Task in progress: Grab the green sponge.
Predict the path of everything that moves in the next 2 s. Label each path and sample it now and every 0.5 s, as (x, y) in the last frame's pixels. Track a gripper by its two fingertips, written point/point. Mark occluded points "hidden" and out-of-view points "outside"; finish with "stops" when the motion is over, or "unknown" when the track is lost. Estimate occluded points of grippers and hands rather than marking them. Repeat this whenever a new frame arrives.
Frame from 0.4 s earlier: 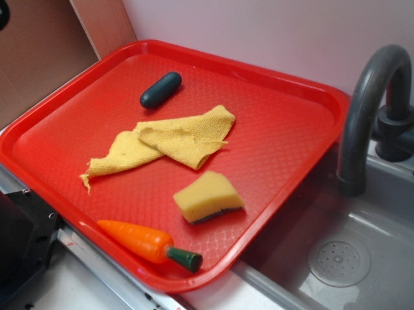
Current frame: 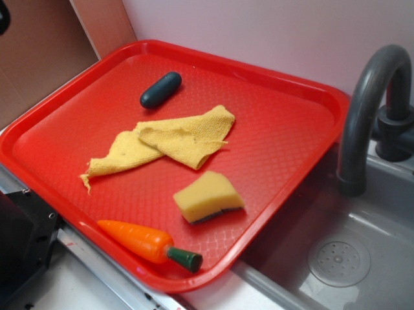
robot's right gripper: outside/(1, 23) (46, 51)/(79, 61) (146, 120)/(179, 146) (181, 175)/(213, 204) (189, 195)/(219, 225)

